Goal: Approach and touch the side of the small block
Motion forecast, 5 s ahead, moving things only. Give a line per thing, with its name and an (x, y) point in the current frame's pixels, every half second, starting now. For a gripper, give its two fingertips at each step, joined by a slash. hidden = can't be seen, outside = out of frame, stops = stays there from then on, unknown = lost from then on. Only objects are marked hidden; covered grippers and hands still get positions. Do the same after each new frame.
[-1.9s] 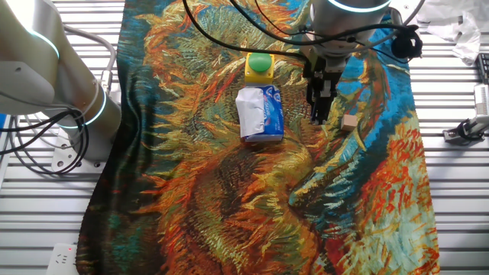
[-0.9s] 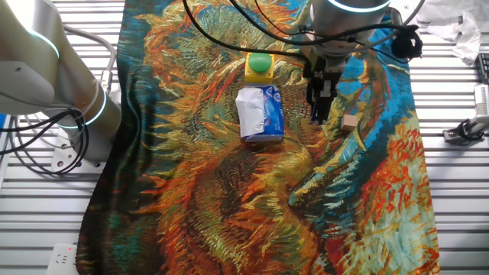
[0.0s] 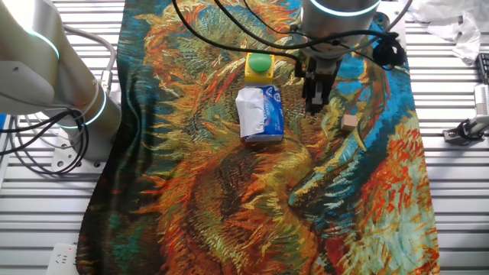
gripper: (311, 89)/(310, 111) (312, 99)/(311, 102) (311, 101)/(311, 101) (311, 101)/(311, 101) (311, 101)/(311, 101) (310, 103)/(310, 103) (320, 108)/(320, 108) (336, 109)/(336, 109) (345, 117)/(345, 117) (354, 122)/(354, 122) (348, 124)/(348, 124)

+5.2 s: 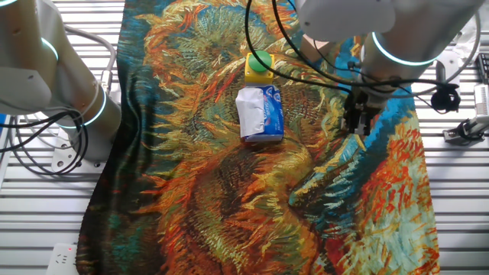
gripper: (348, 125)/(348, 125) (348, 124)/(348, 124) (349, 124)/(349, 124) (346, 124)/(346, 124) (349, 129)/(349, 129) (352, 133)/(352, 133) stops

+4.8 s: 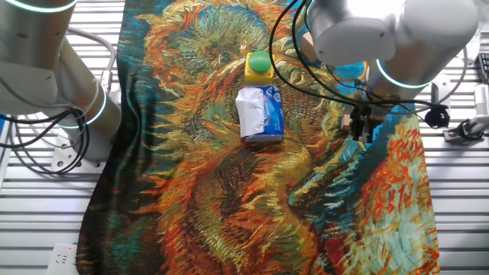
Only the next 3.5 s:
small wooden block: (349, 123) (349, 119) (349, 115) stops
gripper: (353, 132)/(353, 132) (353, 127)/(353, 127) (359, 122)/(359, 122) (354, 132)/(354, 132) (356, 124)/(356, 124) stops

